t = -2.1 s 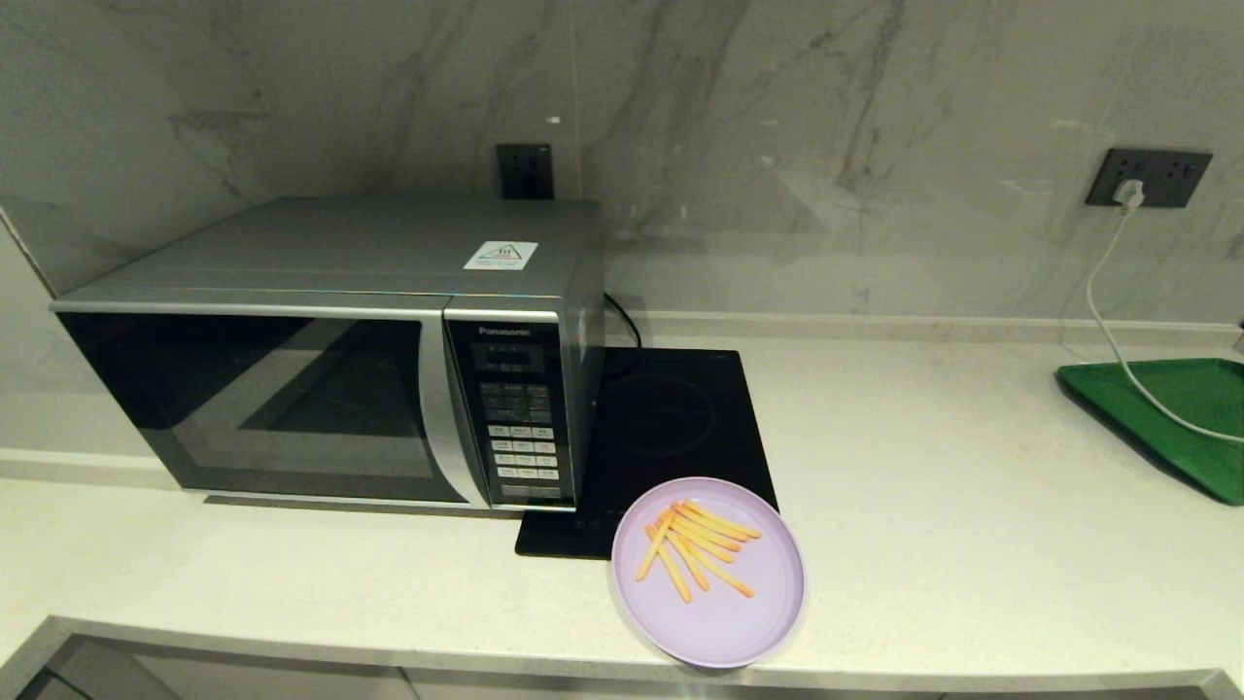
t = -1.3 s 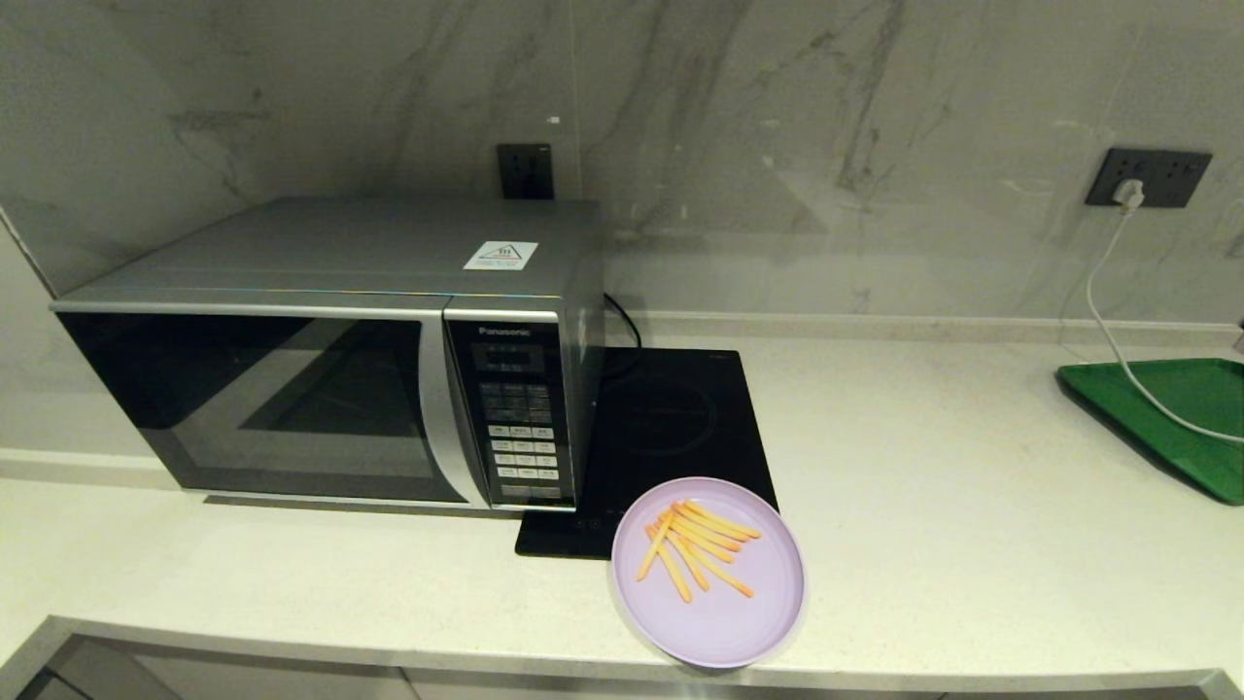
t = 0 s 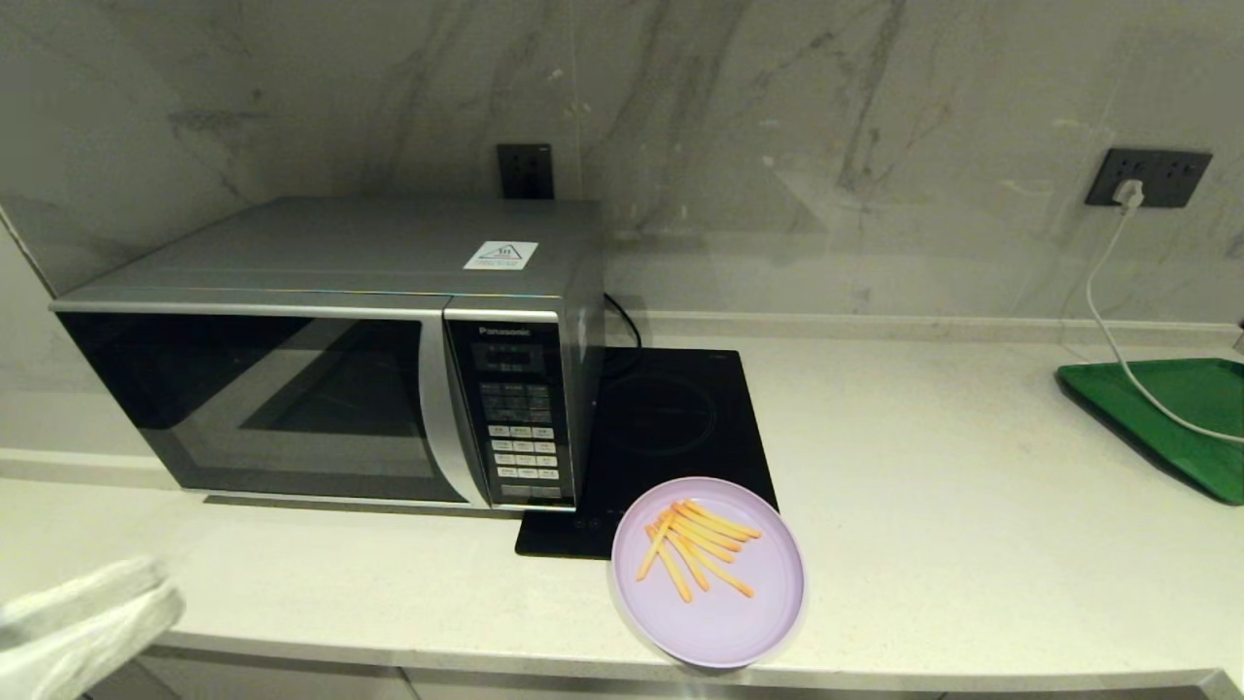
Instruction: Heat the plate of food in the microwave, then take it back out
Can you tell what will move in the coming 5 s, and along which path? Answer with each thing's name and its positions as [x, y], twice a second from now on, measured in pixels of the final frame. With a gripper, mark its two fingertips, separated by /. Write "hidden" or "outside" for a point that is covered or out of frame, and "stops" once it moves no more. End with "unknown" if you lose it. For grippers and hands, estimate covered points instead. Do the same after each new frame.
robot's left gripper: [157, 550]/[173, 571] [357, 460]/[354, 483] [388, 459]/[364, 515] [422, 449]/[403, 514] [441, 455]/[423, 527] [424, 450]/[409, 522] [445, 453]/[438, 522] [461, 449]/[459, 518] [462, 460]/[458, 524] [463, 467]/[455, 533] [442, 480]/[422, 554]

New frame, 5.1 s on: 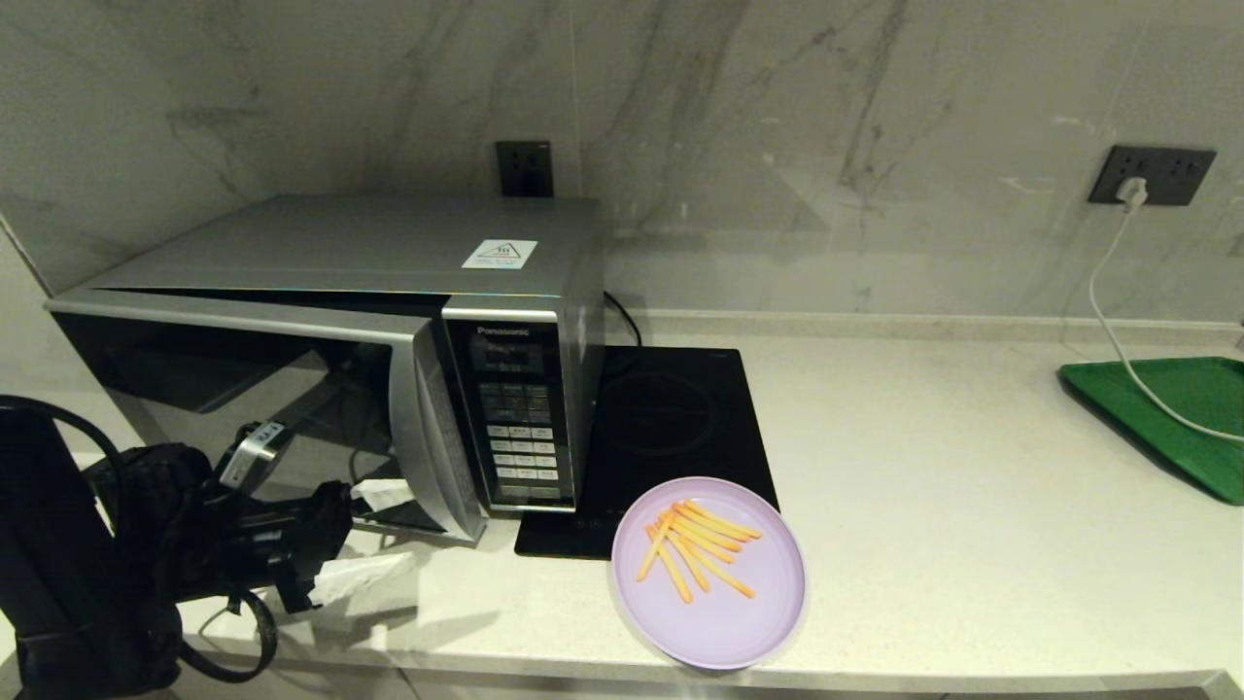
robot's left gripper: [433, 482]/[414, 555] [385, 481]/[387, 540] [251, 445]/[269, 505] [128, 280]/[195, 296] [57, 220]/[213, 238] [139, 198]/[243, 213] [248, 189]/[251, 189] [333, 251]/[336, 251] [378, 272]/[381, 272] [387, 279]/[389, 280] [384, 296]/[386, 296]

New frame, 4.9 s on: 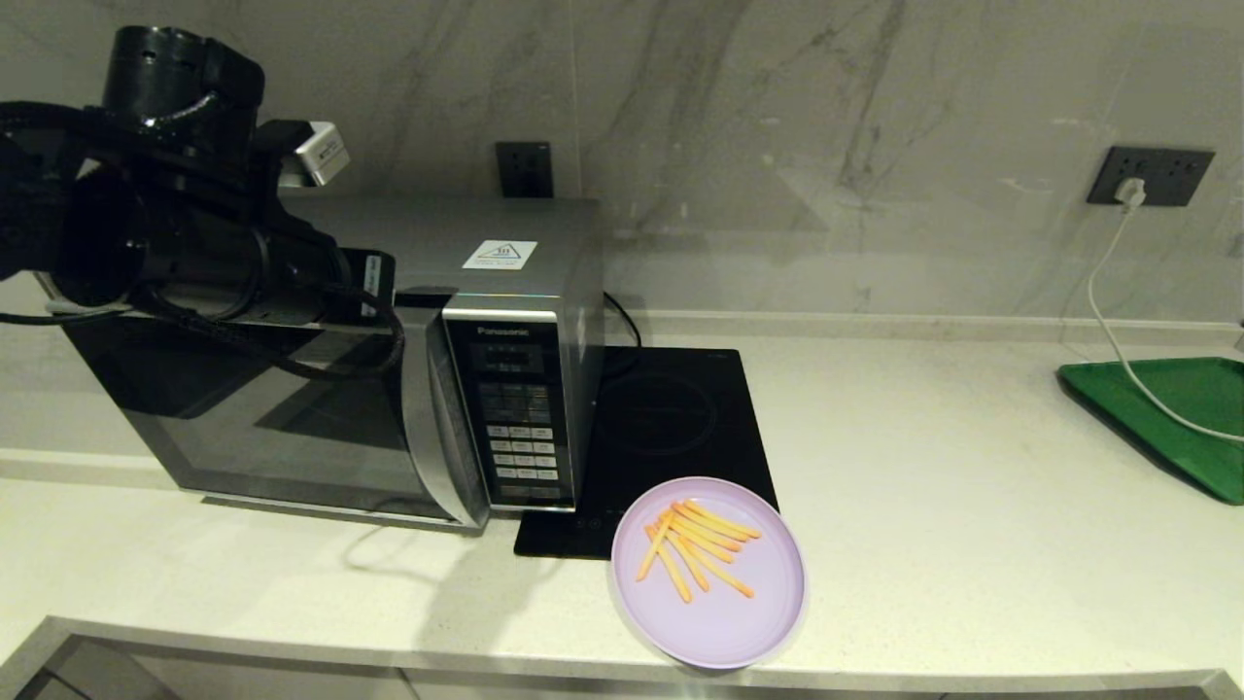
silver microwave door with dark window: [286, 410] [279, 420] [260, 455] [237, 477] [231, 482] [231, 482] [187, 510] [118, 532] [77, 522] [73, 511] [70, 500]
robot's left gripper: [386, 289]/[388, 290] [372, 307]/[375, 307] [240, 302]/[244, 302] outside [102, 295]/[106, 295] [267, 307]/[271, 307] [275, 382]/[279, 382] [156, 393]/[160, 393] [7, 371]/[11, 371] outside outside

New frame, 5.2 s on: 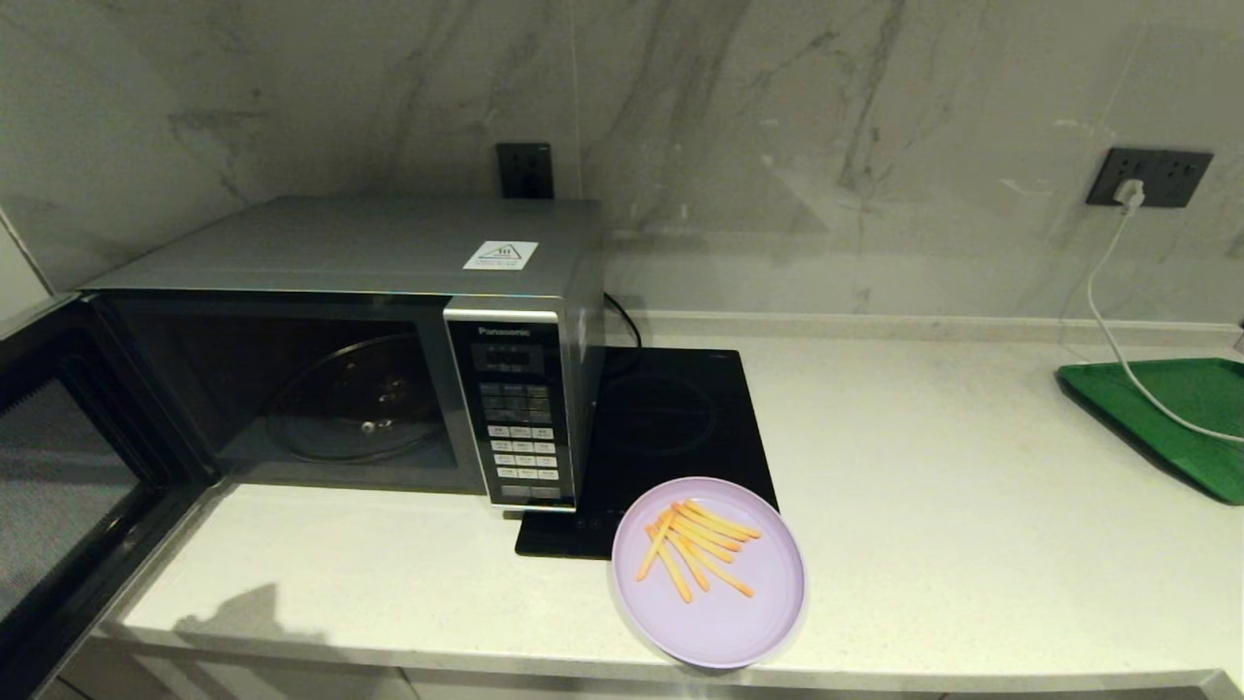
robot's left gripper: outside [80, 505]/[84, 505] [337, 604]/[346, 602] [484, 603]/[564, 593] [543, 572]/[638, 561] [545, 573]/[643, 560] [546, 575]/[644, 565] [538, 575]/[636, 567] [539, 578]/[637, 571] [569, 574]/[613, 571] [601, 577]/[607, 577]

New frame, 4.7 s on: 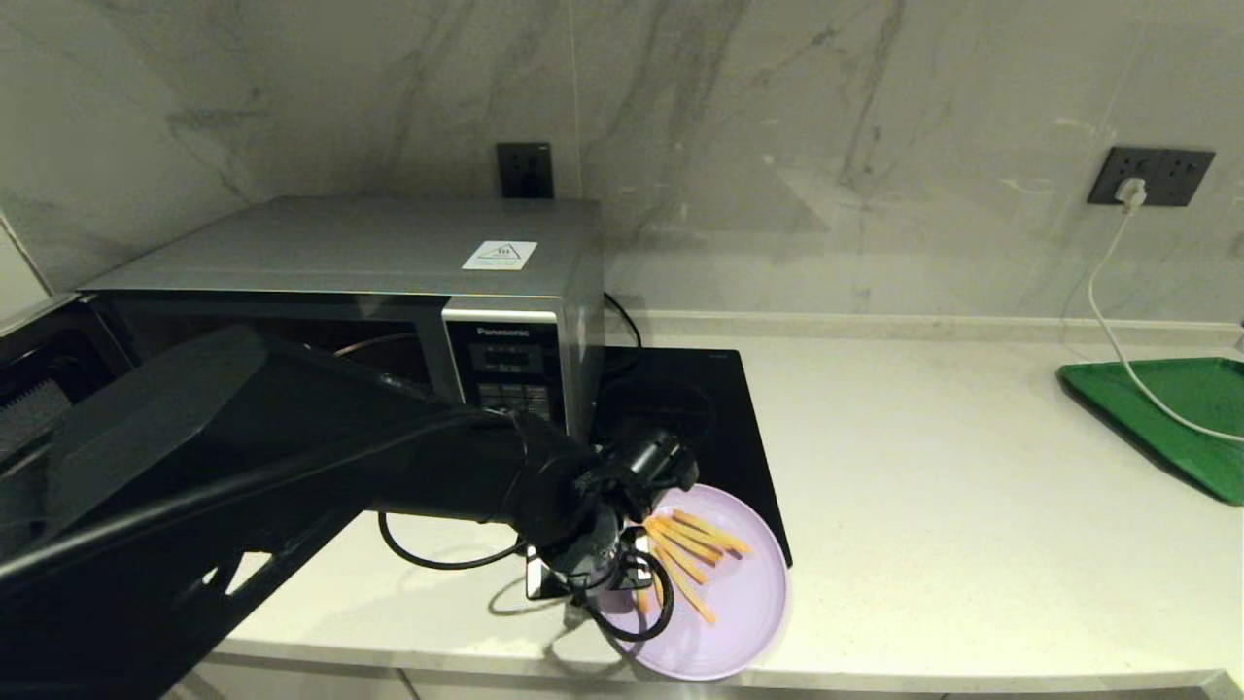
purple plate of french fries: [690, 581] [696, 592] [700, 601] [697, 607] [684, 611] [635, 623] [511, 615] [385, 584] [293, 539] [284, 492] [289, 439]
robot's left gripper: [589, 572]/[598, 571] [600, 575]/[605, 575] [608, 582]/[612, 581] [596, 579]/[600, 578] [586, 585]/[589, 584] [529, 615]/[533, 613] [392, 628]/[396, 625] [230, 630]/[233, 627] [149, 605]/[152, 601] [185, 557]/[187, 552] [206, 495]/[208, 492]

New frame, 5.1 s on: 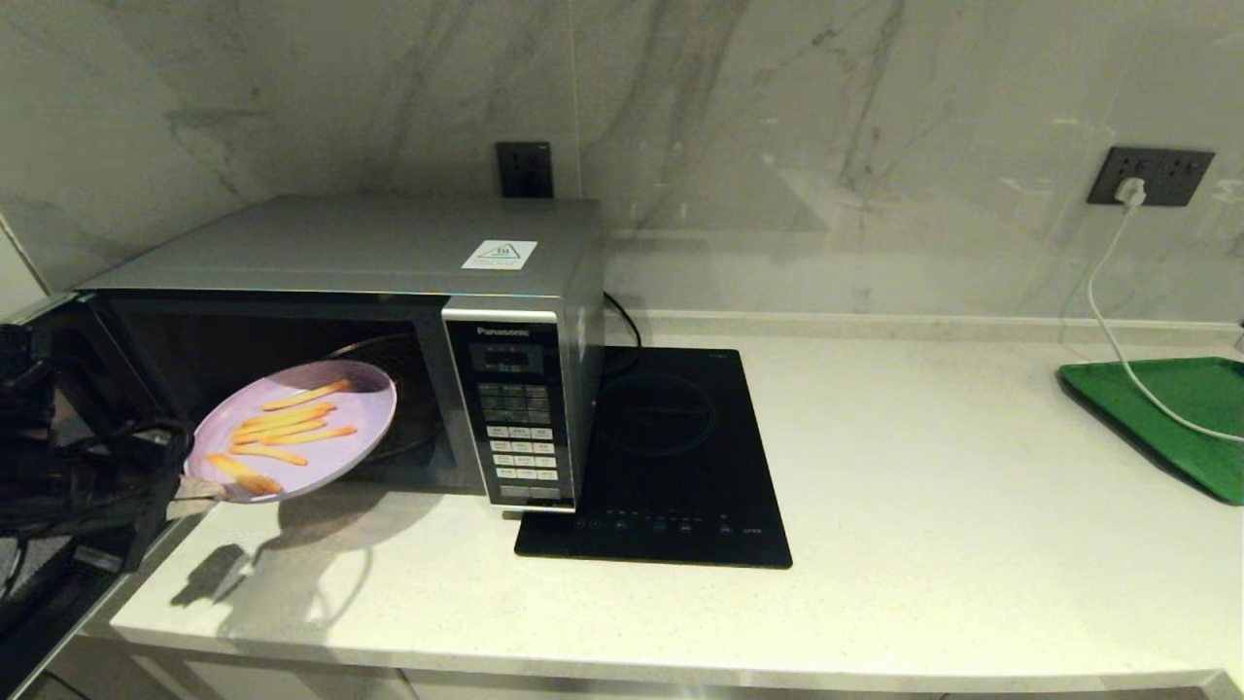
purple plate of french fries: [290, 432] [313, 410] [342, 406] [350, 407] [358, 395] [360, 394] [360, 389] [361, 390] [363, 392] [355, 402] [354, 404]
robot's left gripper: [211, 488]/[213, 484] [242, 461]/[244, 457] [280, 452]/[282, 448] [300, 450]/[301, 446] [308, 435]/[309, 432] [313, 433]/[314, 430] [314, 426]/[315, 423] [315, 426]/[317, 423] [317, 438]/[321, 427] [307, 453]/[328, 398] [299, 431]/[325, 354]

